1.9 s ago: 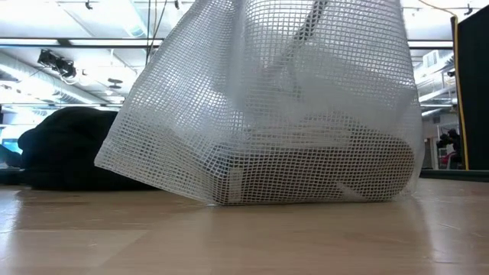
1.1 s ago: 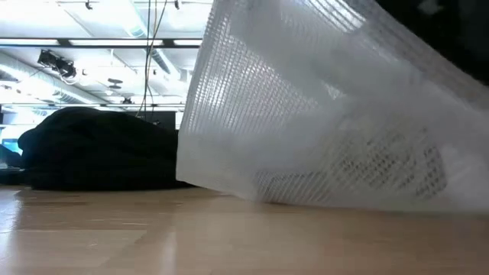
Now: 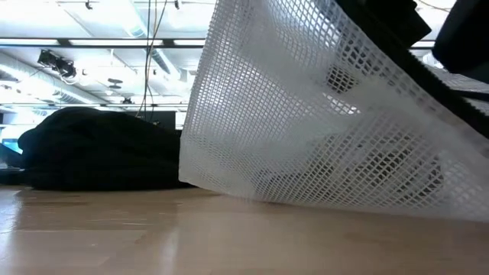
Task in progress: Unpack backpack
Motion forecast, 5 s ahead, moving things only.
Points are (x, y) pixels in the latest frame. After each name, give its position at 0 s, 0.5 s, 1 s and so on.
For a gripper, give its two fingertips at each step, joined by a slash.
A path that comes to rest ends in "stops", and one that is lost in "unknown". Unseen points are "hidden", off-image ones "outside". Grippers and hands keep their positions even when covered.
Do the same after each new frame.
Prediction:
large white mesh bag with black zipper: (348, 111) (348, 111) (348, 115) (348, 113) (348, 108) (348, 106) (348, 103) (344, 106) (321, 84) (296, 76) (299, 78)
small mesh pouch labeled PEN SET 1: (344, 103) (344, 104) (344, 107) (344, 105) (344, 103) (344, 102) (344, 99) (344, 106) (323, 89) (300, 84) (303, 87)
robot's left gripper: outside outside (233, 6)/outside outside (278, 7)/(278, 6) outside outside outside outside outside outside
robot's right gripper: (440, 58)/(341, 84) (442, 57)/(341, 84) (435, 56)/(337, 84) (418, 59)/(330, 85) outside (416, 10)/(362, 24) (383, 75)/(356, 73) (384, 77)/(384, 77) outside outside (303, 41)/(282, 62)

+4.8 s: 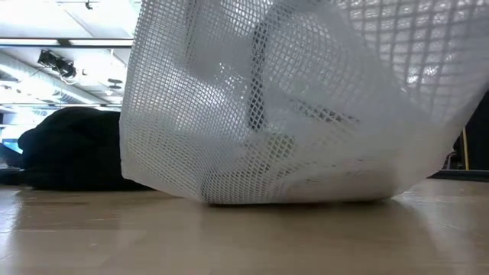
large white mesh bag with black zipper: (298, 76) (301, 80) (293, 99) (296, 88) (261, 115) (252, 122) (252, 122) (252, 122) (253, 119) (254, 104) (256, 92)
small mesh pouch labeled PEN SET 1: (302, 84) (305, 90) (306, 107) (300, 99) (212, 126) (191, 134) (191, 134) (191, 134) (197, 132) (225, 125) (248, 118)
robot's right gripper: outside/(293, 7) (325, 112)/(298, 114) (343, 110)/(343, 110) outside outside outside outside outside outside outside outside

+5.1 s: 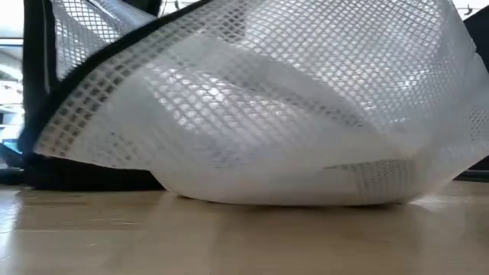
large white mesh bag with black zipper: (256, 92) (252, 95) (241, 107) (233, 115) (238, 118) (243, 122) stops
small mesh pouch labeled PEN SET 1: (248, 118) (237, 126) (225, 145) (229, 160) (198, 173) (167, 185) (160, 187) (160, 187) (209, 181) (228, 181) (229, 182)
robot's left gripper: outside (264, 4)/outside outside outside outside outside outside outside outside outside outside

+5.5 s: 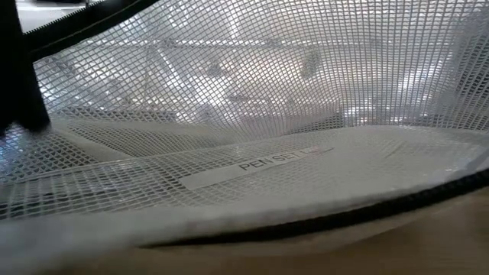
large white mesh bag with black zipper: (244, 122) (244, 122) (244, 122) (244, 122) (244, 122) (249, 124) (273, 126) (297, 127) (295, 129) (300, 127) (314, 120)
small mesh pouch labeled PEN SET 1: (229, 182) (229, 182) (229, 182) (229, 182) (229, 182) (228, 181) (218, 180) (206, 183) (206, 193) (203, 183) (206, 143)
robot's left gripper: (37, 129)/(37, 129) outside outside outside outside (26, 132)/outside (91, 112)/(17, 129) (123, 113)/(83, 138) (123, 119)/(91, 144) (159, 81)/(125, 98) (171, 87)/(171, 87)
robot's right gripper: outside outside outside outside outside (167, 9)/(166, 17) (184, 61)/(182, 60) (211, 103)/(209, 98) (210, 100)/(208, 96) (201, 92)/(200, 90) (201, 79)/(198, 78)

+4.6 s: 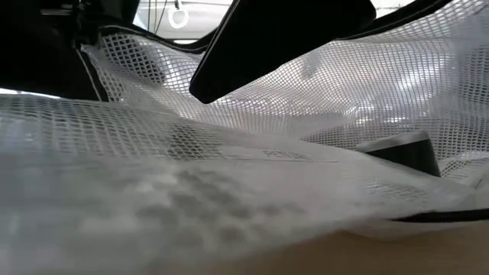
large white mesh bag with black zipper: (302, 126) (317, 118) (298, 112) (264, 111) (260, 113) (265, 117) (273, 132) (283, 150) (287, 153) stops
small mesh pouch labeled PEN SET 1: (202, 180) (206, 134) (324, 137) (326, 125) (313, 132) (304, 145) (288, 160) (283, 170) stops
robot's left gripper: (161, 81)/(133, 95) (173, 85)/(173, 85) (182, 53)/(182, 53) (171, 51)/(171, 51) (167, 62)/(167, 62) (165, 65)/(165, 65) (156, 65)/(156, 65) (153, 67)/(153, 67) (151, 65)/(150, 65) (143, 60)/(142, 60) (120, 53)/(119, 53)
robot's right gripper: (201, 92)/(200, 90) (209, 62)/(202, 65) (257, 140)/(257, 140) (274, 134)/(274, 134) outside (482, 164)/(482, 164) (279, 146)/(279, 146) (289, 126)/(289, 126) (378, 31)/(367, 34) (410, 84)/(405, 79) (451, 132)/(450, 127)

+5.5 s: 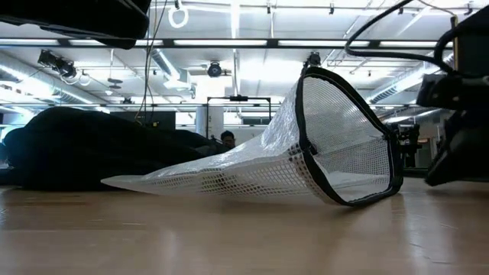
large white mesh bag with black zipper: (287, 153) (287, 153) (183, 134) (186, 135) (198, 144) (206, 160) (206, 172) (214, 172) (186, 151) (145, 128) (145, 130)
small mesh pouch labeled PEN SET 1: (287, 172) (287, 172) (172, 172) (172, 173) (187, 174) (195, 178) (195, 183) (206, 185) (170, 191) (124, 195) (126, 195)
coiled white cable: hidden hidden (251, 195) (247, 195) (253, 195) (258, 196) hidden hidden hidden (181, 213) (183, 212)
robot's left gripper: (138, 26)/(138, 26) (146, 18)/(146, 18) outside outside (301, 48)/(314, 38) (281, 88)/(295, 84) (299, 127)/(314, 126) (305, 128)/(306, 128) (245, 32)/(245, 32) outside outside
robot's right gripper: (431, 181)/(431, 176) (372, 177)/(371, 172) (324, 110)/(322, 110) (312, 106)/(311, 106) (306, 108)/(305, 108) (307, 108)/(306, 108) (306, 108)/(305, 108) (308, 108)/(306, 108) (340, 83)/(335, 83) (297, 57)/(282, 49) (272, 59)/(267, 36)

